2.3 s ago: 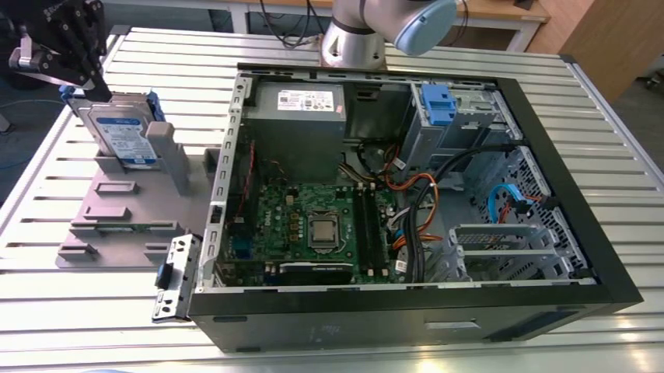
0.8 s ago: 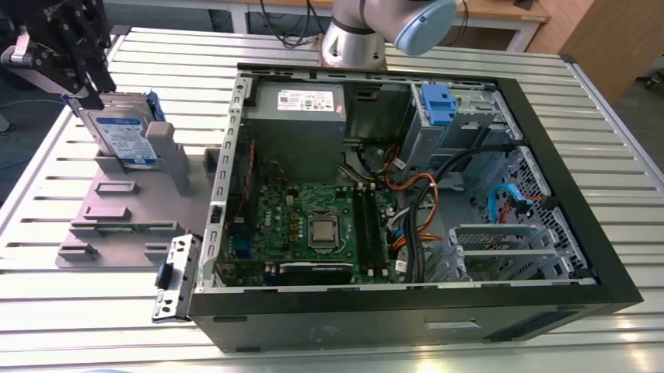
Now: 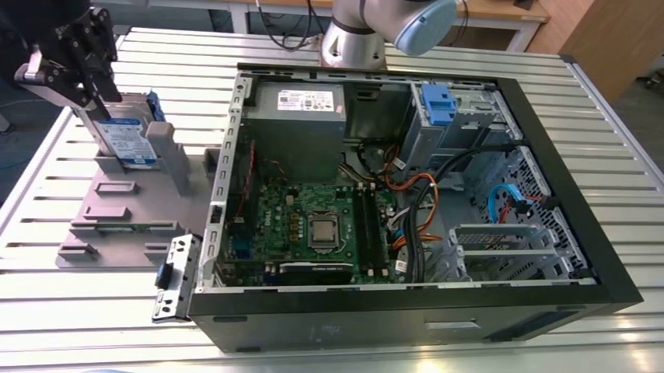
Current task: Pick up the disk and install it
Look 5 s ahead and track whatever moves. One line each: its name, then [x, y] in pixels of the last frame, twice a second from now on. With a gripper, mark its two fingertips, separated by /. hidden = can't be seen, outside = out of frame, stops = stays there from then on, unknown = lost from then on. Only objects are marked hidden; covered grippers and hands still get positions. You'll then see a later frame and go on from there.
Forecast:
gripper: [115, 102]/[104, 119] [117, 106]/[107, 123] [118, 106]/[107, 123] [118, 105]/[107, 122] [119, 102]/[109, 118] [121, 98]/[110, 115] [121, 94]/[111, 110] [120, 91]/[110, 107] [114, 89]/[103, 104] [105, 88]/[94, 103] [97, 87]/[87, 103]

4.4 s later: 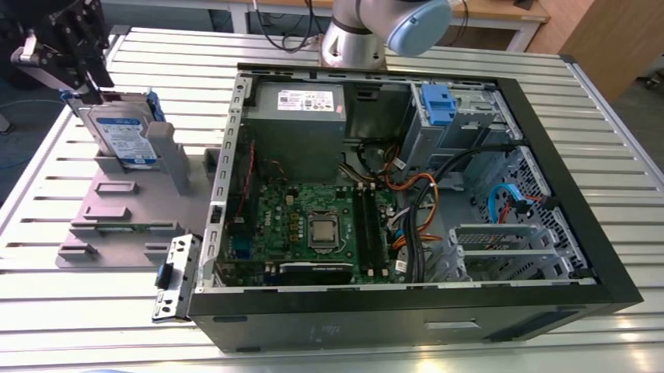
gripper: [107, 88]/[96, 103] [98, 87]/[87, 103] [97, 87]/[87, 102] [99, 87]/[88, 103] [100, 90]/[90, 106] [102, 94]/[92, 109] [104, 98]/[95, 114] [107, 103]/[98, 118] [108, 106]/[100, 122] stops

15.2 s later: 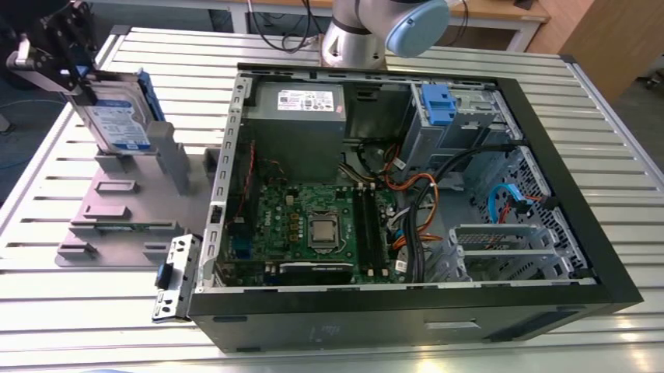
gripper: [98, 90]/[90, 103] [97, 89]/[89, 103] [97, 88]/[89, 102] [96, 88]/[88, 101] [94, 83]/[86, 96] [93, 82]/[85, 95] stops

